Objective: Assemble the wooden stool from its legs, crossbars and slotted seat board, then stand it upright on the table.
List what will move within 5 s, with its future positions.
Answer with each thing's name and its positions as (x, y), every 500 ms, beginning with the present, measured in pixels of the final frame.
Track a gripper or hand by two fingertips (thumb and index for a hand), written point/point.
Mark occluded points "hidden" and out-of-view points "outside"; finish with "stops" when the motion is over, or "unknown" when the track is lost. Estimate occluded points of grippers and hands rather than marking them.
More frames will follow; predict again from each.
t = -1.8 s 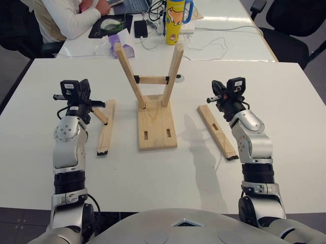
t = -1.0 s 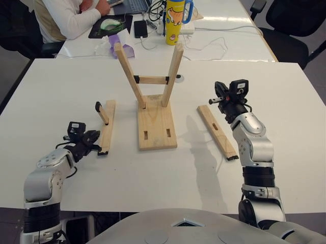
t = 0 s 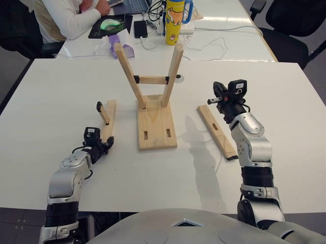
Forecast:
wooden leg with crossbar: (106, 125) (103, 115) (106, 58) (124, 26) (152, 32) (176, 32) (196, 23) (210, 29) (200, 99) (203, 101) (200, 115)
left gripper: (100, 135)/(113, 137) (98, 129)/(109, 130) (96, 74)/(113, 80) (108, 44)/(127, 55) (129, 52)/(145, 65) (133, 54)/(149, 68) (113, 50)/(131, 61) (100, 54)/(117, 62) (113, 95)/(117, 95) (117, 102)/(121, 102) (113, 109)/(117, 108)
right gripper: (214, 82)/(220, 82) (215, 80)/(220, 80) (214, 32)/(222, 32) (208, 1)/(216, 2) (199, 2)/(206, 5) (202, 2)/(209, 6) (224, 1)/(231, 3) (239, 14)/(245, 15) (222, 84)/(228, 88) (226, 96)/(231, 99) (221, 103)/(227, 105)

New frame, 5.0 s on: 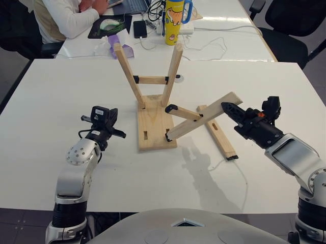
wooden leg with crossbar: (200, 115) (200, 112) (200, 110) (201, 108) (201, 105) (201, 104) (201, 105) (200, 105) (201, 103) (202, 101) (202, 101)
right gripper: (221, 103)/(227, 105) (221, 102)/(227, 105) (220, 100)/(227, 102) (218, 96)/(227, 97) (215, 93)/(228, 92) (214, 92)/(227, 90) (213, 93)/(226, 90) (211, 94)/(225, 90) (211, 97)/(223, 93) (213, 108)/(223, 103) (220, 137)/(231, 132)

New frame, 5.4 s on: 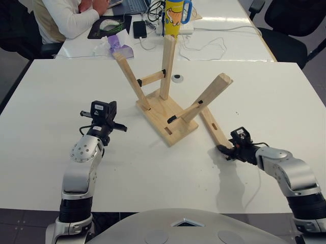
wooden leg with crossbar: (202, 101) (202, 101) (202, 101) (202, 101) (202, 101) (202, 101) (202, 101) (202, 101) (195, 107) (186, 113) (177, 120)
slotted wooden leg: (216, 132) (241, 68) (225, 32) (172, 47) (163, 67) (160, 71) (153, 71) (146, 72) (125, 71) (101, 69) (76, 68)
left gripper: (112, 102)/(116, 101) (111, 88)/(116, 87) (121, 64)/(126, 62) (137, 42)/(142, 38) (137, 46)/(142, 39) (133, 49)/(138, 43) (126, 51)/(130, 44) (119, 52)/(123, 46) (101, 53)/(104, 46) (80, 53)/(82, 47) (59, 53)/(60, 47)
right gripper: (216, 146)/(229, 140) (239, 88)/(254, 84) (229, 59)/(245, 50) (189, 75)/(203, 59) (182, 91)/(193, 74) (192, 80)/(203, 66) (217, 44)/(230, 36) (242, 7)/(257, 6) (231, 33)/(243, 31) (211, 74)/(219, 69) (191, 115)/(195, 107)

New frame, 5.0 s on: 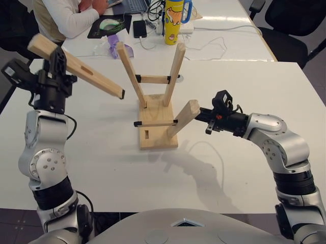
wooden leg with crossbar: (177, 120) (171, 123) (169, 124) (167, 125) (165, 126) (164, 126) (163, 126) (162, 125) (165, 125) stops
slotted wooden leg: (76, 68) (95, 96) (109, 115) (111, 114) (111, 115) (110, 117) (110, 116) (110, 115) (111, 115) (117, 113) (119, 113)
left gripper: (59, 53)/(60, 47) (79, 83)/(82, 77) (92, 104)/(97, 99) (95, 103)/(104, 99) (96, 105)/(107, 101) (95, 107)/(106, 103) (95, 106)/(106, 102) (95, 105)/(107, 101) (96, 105)/(108, 101) (103, 105)/(116, 101) (107, 106)/(121, 102)
right gripper: (191, 115)/(195, 107) (188, 115)/(190, 110) (189, 113)/(191, 110) (191, 106)/(192, 103) (200, 99)/(201, 96) (204, 106)/(205, 98) (186, 126)/(189, 110) (171, 127)/(175, 109) (169, 123)/(173, 107) stops
hand on the left: (89, 1)/(94, 0) (89, 1)/(94, 0) (89, 1)/(94, 0) (89, 1)/(94, 0) (89, 1)/(94, 0) (89, 1)/(94, 0) (89, 1)/(94, 0) (89, 1)/(94, 0) (89, 1)/(94, 0) (87, 3)/(88, 6) (86, 7)/(84, 13)
hand on the right: (103, 0)/(107, 3) (104, 0)/(108, 3) (104, 0)/(108, 3) (103, 0)/(108, 3) (103, 0)/(107, 3) (103, 0)/(107, 3) (104, 0)/(108, 3) (104, 0)/(108, 3) (106, 0)/(111, 3) (108, 0)/(113, 4) (110, 2)/(114, 7)

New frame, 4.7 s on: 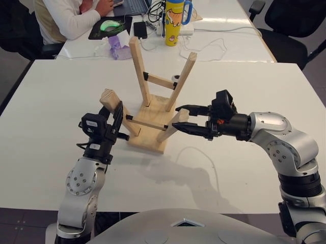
wooden seat board with two legs: (156, 104) (155, 105) (154, 106) (153, 105) (157, 102) (157, 99) stops
wooden leg with crossbar: (167, 125) (165, 125) (164, 125) (163, 122) (165, 117) (164, 113) (163, 116) (164, 117) (170, 114) (172, 113) (167, 115)
slotted wooden leg: (120, 112) (119, 114) (119, 116) (118, 112) (122, 106) (120, 100) (120, 105) (120, 107) (125, 107) (127, 108) (123, 107)
left gripper: (107, 104)/(121, 101) (106, 107)/(121, 103) (106, 109)/(120, 106) (109, 110)/(122, 114) (94, 80)/(113, 84) (62, 17)/(79, 16) (77, 21)/(90, 20) (104, 55)/(112, 53) (98, 27)/(104, 25) (109, 56)/(115, 54) (84, 42)/(90, 40)
right gripper: (172, 124)/(175, 109) (168, 123)/(172, 108) (165, 122)/(169, 107) (164, 117)/(169, 103) (166, 111)/(171, 98) (165, 104)/(171, 91) (165, 95)/(172, 80) (167, 71)/(176, 54) (167, 71)/(177, 54) (175, 65)/(187, 50) (180, 79)/(192, 67)
hand on the left: (87, 4)/(84, 10) (86, 9)/(85, 15) (86, 13)/(85, 20) (84, 13)/(84, 20) (84, 11)/(84, 18) (82, 5)/(82, 11) (83, 6)/(83, 12) (84, 7)/(84, 13) (82, 5)/(82, 12) stops
hand on the right: (110, 1)/(114, 5) (110, 3)/(114, 8) (111, 5)/(115, 12) (108, 4)/(113, 12) (108, 3)/(113, 10) (107, 0)/(111, 4) stops

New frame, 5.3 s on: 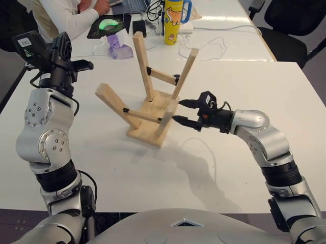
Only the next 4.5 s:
wooden seat board with two legs: (156, 99) (157, 101) (157, 101) (153, 103) (149, 110) (154, 112) (155, 112) (154, 113) (154, 112) (168, 109)
wooden leg with crossbar: (160, 117) (146, 118) (146, 118) (148, 119) (180, 119) (181, 124) (181, 125) (180, 126) (180, 125) (201, 119)
slotted wooden leg: (118, 106) (110, 102) (110, 102) (106, 106) (111, 119) (114, 119) (114, 117) (112, 117) (113, 117) (134, 118)
left gripper: (61, 35)/(66, 32) (55, 74)/(61, 73) (112, 123)/(117, 124) (115, 116)/(120, 118) (106, 104)/(111, 106) (99, 105)/(103, 106) (101, 107)/(106, 108) (103, 128)/(107, 129) (111, 133)/(115, 134) (128, 132)/(132, 133)
right gripper: (172, 117)/(179, 102) (183, 112)/(192, 101) (197, 73)/(211, 67) (182, 68)/(192, 56) (163, 75)/(171, 62) (190, 0)/(205, 0) outside (211, 109)/(221, 104) (198, 135)/(203, 132) (201, 136)/(205, 135)

